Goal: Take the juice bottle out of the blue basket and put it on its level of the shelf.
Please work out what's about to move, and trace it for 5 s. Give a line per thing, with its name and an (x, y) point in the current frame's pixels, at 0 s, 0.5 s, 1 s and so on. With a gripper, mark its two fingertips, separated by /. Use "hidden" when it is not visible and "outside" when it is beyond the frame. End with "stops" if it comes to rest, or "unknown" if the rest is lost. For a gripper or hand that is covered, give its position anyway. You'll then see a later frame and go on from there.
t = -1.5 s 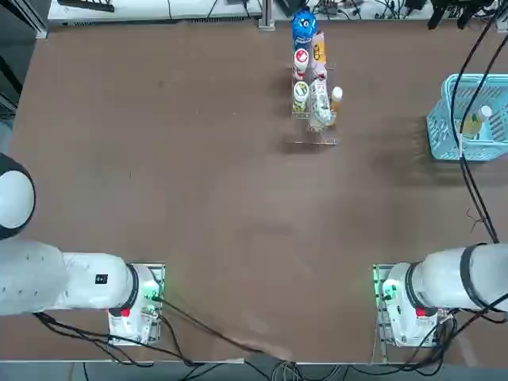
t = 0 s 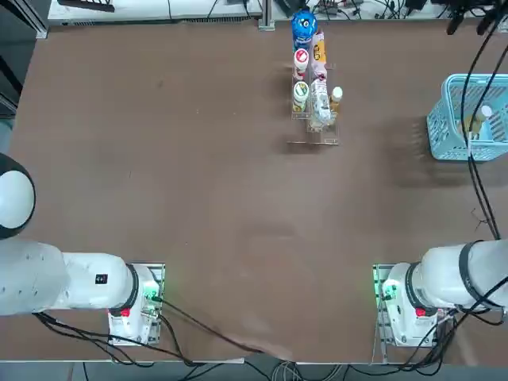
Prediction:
right gripper: (450, 34)/(480, 34) (469, 50)/(493, 52) (488, 67)/(505, 69) (488, 81)/(506, 85) (483, 95)/(506, 99) (477, 100)/(502, 104) (473, 103)/(496, 108) (470, 107)/(493, 112) (469, 111)/(493, 116) stops

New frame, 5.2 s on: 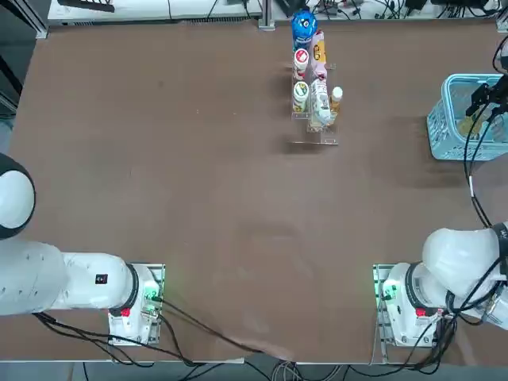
yellow juice bottle with white cap: (474, 123) (474, 123) (474, 122) (477, 120) (488, 107) (496, 85) (486, 58) (455, 52) (424, 50) (401, 49) (382, 48)
right gripper: (468, 115)/(491, 120) (470, 117)/(487, 121) (473, 116)/(487, 120) (480, 112)/(490, 116) (488, 107)/(496, 111) outside (496, 42)/(501, 45) (463, 38)/(469, 40) (432, 38)/(437, 40) (408, 39)/(414, 41) (389, 40)/(393, 42)

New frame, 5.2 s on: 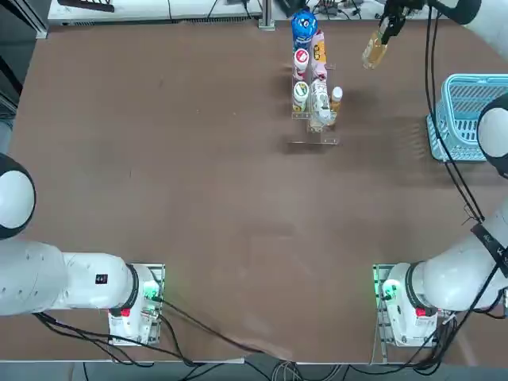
yellow juice bottle with white cap: (375, 49) (362, 54) (351, 60) (345, 66) (341, 71) (338, 74) (336, 76) stops
right gripper: (381, 41)/(386, 44) (367, 46)/(371, 49) (355, 52)/(358, 56) (348, 58)/(351, 62) (344, 64)/(348, 67) (341, 66)/(344, 71) (338, 69)/(340, 73) (335, 71)/(338, 76) (333, 72)/(337, 78) (332, 71)/(337, 79) (338, 62)/(343, 72)

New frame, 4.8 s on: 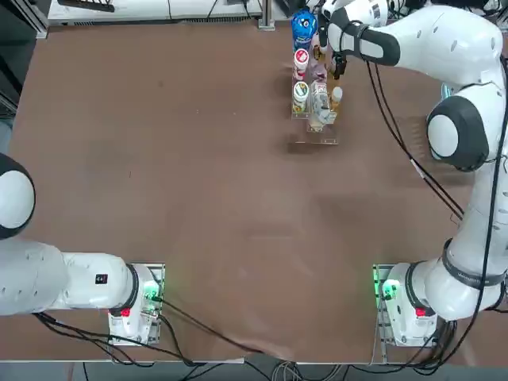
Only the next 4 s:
right gripper: (331, 69)/(337, 79) (345, 56)/(349, 64) (360, 42)/(361, 49) (374, 26)/(375, 32) (388, 11)/(393, 17) (401, 9)/(413, 15) (407, 18)/(425, 21) (413, 28)/(437, 28) (418, 35)/(446, 33)

